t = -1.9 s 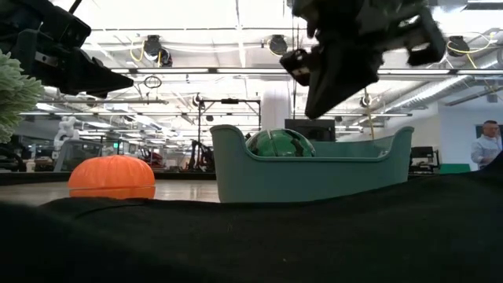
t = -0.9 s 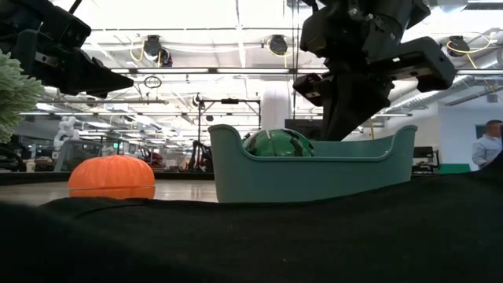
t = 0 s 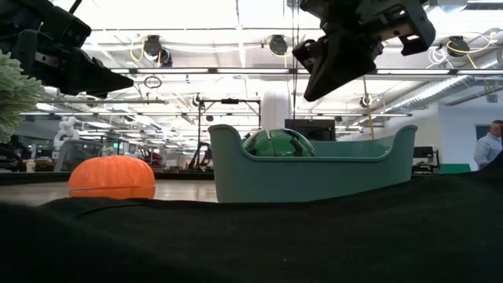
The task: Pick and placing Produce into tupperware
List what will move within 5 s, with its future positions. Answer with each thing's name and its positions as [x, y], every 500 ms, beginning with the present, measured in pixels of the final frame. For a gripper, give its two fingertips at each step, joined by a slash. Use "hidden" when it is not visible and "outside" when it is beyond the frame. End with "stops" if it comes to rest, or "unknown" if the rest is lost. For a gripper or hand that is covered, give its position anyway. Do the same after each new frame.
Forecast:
robot's left gripper: [132, 84]/[130, 83] [132, 85]/[130, 84] [132, 85]/[130, 84] [132, 85]/[130, 84] [131, 84]/[129, 83] [131, 84]/[129, 83] [131, 84]/[129, 83] [131, 84]/[129, 83] [131, 84]/[129, 83] [131, 79]/[129, 77] [133, 62]/[131, 60]
robot's right gripper: [309, 97]/[309, 97] [306, 81]/[306, 81] [323, 46]/[323, 46] [350, 26]/[350, 26] [368, 53]/[368, 53] [375, 60]/[375, 60] [380, 60]/[380, 60] [380, 63]/[380, 63] [380, 64]/[380, 64] [380, 67]/[380, 67] [380, 69]/[380, 69]

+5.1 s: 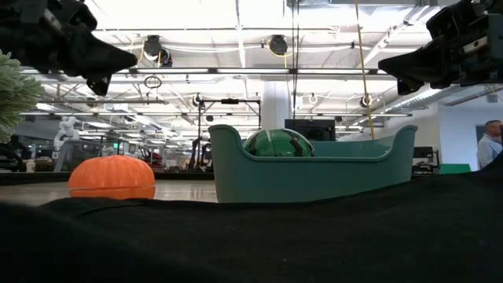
robot's left gripper: [137, 62]/[135, 60] [162, 61]/[162, 59] [177, 44]/[176, 41] [185, 16]/[184, 12] [176, 33]/[175, 29] [139, 73]/[137, 68] [126, 86]/[102, 49] [133, 151]/[83, 115] [148, 179]/[101, 168] [148, 189]/[91, 178] [147, 210]/[82, 218]
robot's right gripper: [380, 69]/[380, 69] [381, 75]/[381, 75] [381, 76]/[381, 76] [381, 76]/[381, 76] [381, 76]/[381, 76] [381, 77]/[381, 77] [381, 77]/[381, 77] [381, 79]/[381, 79] stops

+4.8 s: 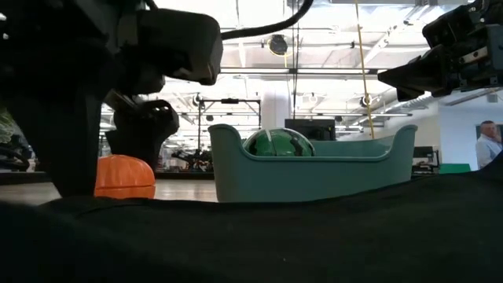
orange toy pumpkin: [112, 181] [112, 181] [114, 180] [121, 147] [129, 112] [137, 76] [170, 73] [205, 73] [241, 72] [298, 77] [327, 79]
robot's left gripper: [145, 208]/[79, 211] [146, 211]/[80, 218] [140, 212]/[99, 218] [145, 194]/[100, 191] [153, 126]/[121, 106] [160, 99]/[131, 77] [164, 88]/[142, 71] [217, 74]/[210, 52] [257, 91]/[251, 70] [318, 84]/[316, 66] [366, 85]/[369, 68]

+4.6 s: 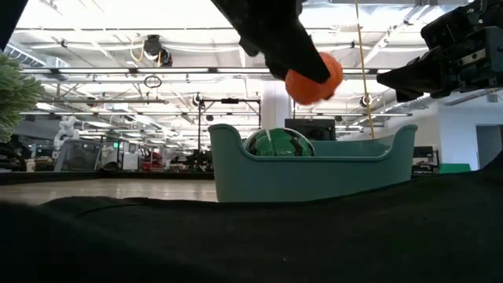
orange toy pumpkin: [314, 78] [332, 80] [351, 82] [356, 108] [351, 136] [348, 144] [347, 145] [349, 144] [350, 161] [352, 179] [354, 178]
green toy watermelon: [278, 160] [278, 160] [278, 160] [278, 160] [278, 160] [278, 160] [278, 160] [278, 160] [271, 161] [266, 162] [274, 161]
robot's left gripper: [329, 93]/[324, 79] [372, 77]/[375, 58] [379, 69]/[385, 51] [375, 112]/[378, 107] [367, 144]/[366, 147] [366, 152]/[362, 155] [362, 154]/[359, 157] [366, 151]/[363, 153] [366, 165]/[362, 169] [364, 136]/[359, 132] [357, 107]/[354, 103]

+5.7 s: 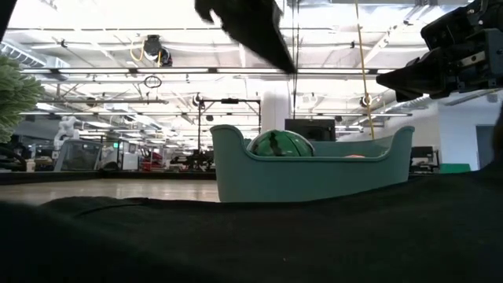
green toy watermelon: [281, 160] [274, 161] [269, 162] [269, 162] [273, 161] [277, 161] [278, 161] [276, 161] [274, 161] stops
robot's left gripper: [293, 73]/[293, 73] outside [216, 12]/[216, 12] [180, 36]/[180, 36] [160, 67]/[160, 67] [146, 56]/[146, 56] [139, 62]/[139, 62] [136, 62]/[136, 62] stops
robot's right gripper: [379, 83]/[379, 83] [378, 84]/[378, 84] [378, 81]/[378, 81] [378, 78]/[378, 78] [377, 76]/[377, 76] [377, 71]/[377, 71] [380, 47]/[380, 47] [387, 43]/[387, 43] [384, 45]/[384, 45] [359, 49]/[359, 49] [315, 57]/[315, 57]

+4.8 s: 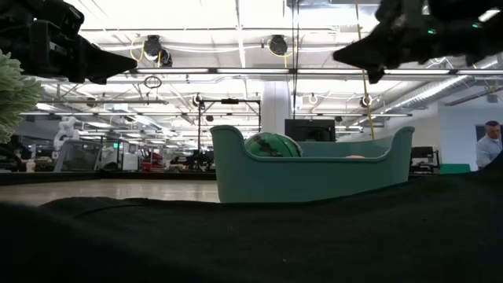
robot's left gripper: [136, 64]/[135, 64] [136, 64]/[135, 64] [136, 64]/[135, 64] [136, 65]/[135, 64] [136, 66]/[135, 66] [136, 68]/[135, 67] [136, 70]/[134, 69] [136, 70]/[134, 69] [135, 75]/[134, 74] [134, 78]/[133, 77] [133, 82]/[132, 82]
robot's right gripper: [333, 54]/[333, 54] [297, 58]/[297, 58] [278, 68]/[278, 68] [275, 83]/[275, 83] [280, 74]/[280, 74] [297, 99]/[297, 99] [304, 90]/[304, 90] [302, 84]/[300, 94] [301, 85]/[301, 108] [308, 123]/[309, 138] [314, 138]/[313, 146]

